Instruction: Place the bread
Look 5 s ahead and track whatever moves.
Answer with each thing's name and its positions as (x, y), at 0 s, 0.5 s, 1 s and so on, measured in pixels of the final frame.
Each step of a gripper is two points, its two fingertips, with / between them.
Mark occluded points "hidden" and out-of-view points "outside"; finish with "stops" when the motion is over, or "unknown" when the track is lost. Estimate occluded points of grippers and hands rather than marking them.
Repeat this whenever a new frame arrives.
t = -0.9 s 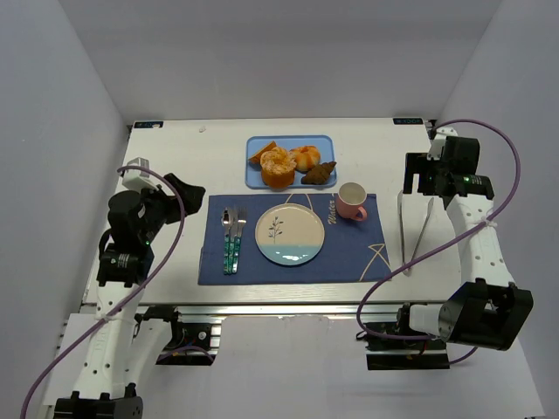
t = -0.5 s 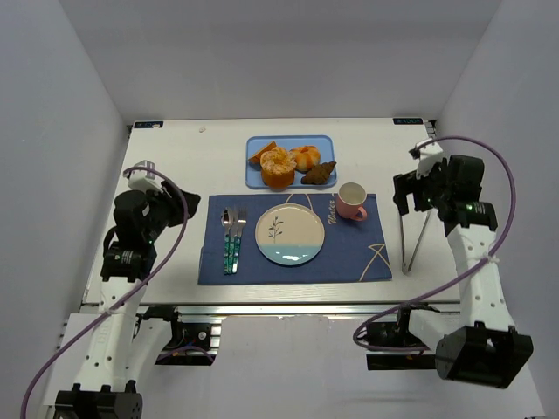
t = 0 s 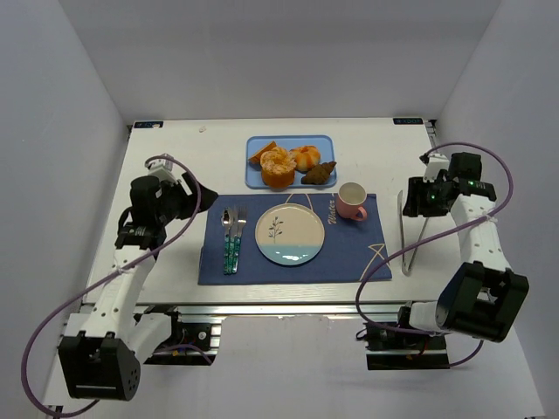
metal tongs: (412, 231) (412, 231) (412, 231) (413, 230) (416, 190) (411, 169) (407, 169) (384, 168) (363, 167) (357, 169) (353, 170)
robot's right gripper: (404, 212)/(418, 212) (399, 235)/(424, 236) (400, 239)/(425, 242) (407, 236)/(420, 237) (415, 208)/(416, 208) (406, 177)/(414, 176) (403, 176)/(411, 175) (379, 172)/(388, 172) (359, 171)/(367, 174) (354, 173)/(361, 176) (350, 174)/(357, 177)

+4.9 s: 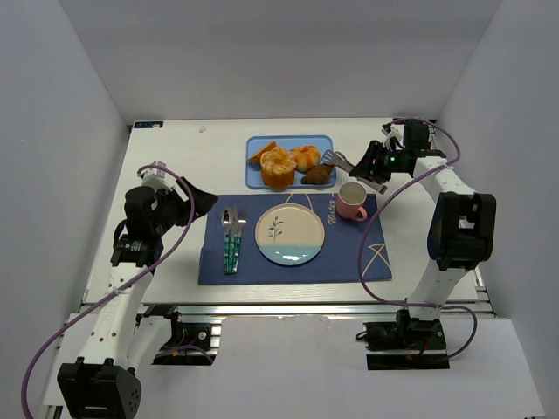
metal tongs: (353, 170) (353, 172) (353, 173) (350, 168) (350, 160) (336, 193) (327, 220) (328, 215) (349, 189) (393, 174) (405, 207)
dark brown croissant: (318, 174) (318, 174) (318, 174) (316, 171) (311, 160) (297, 198) (287, 230) (284, 231) (281, 228) stops
robot's right gripper: (350, 174)/(357, 177) (351, 175)/(358, 179) (352, 179)/(355, 181) (348, 173)/(351, 175) (348, 163)/(350, 165) (330, 199)/(332, 200) (324, 228)/(327, 229) (324, 227)/(329, 228) (330, 202)/(333, 202) (399, 166)/(402, 166) (402, 215)/(408, 215)

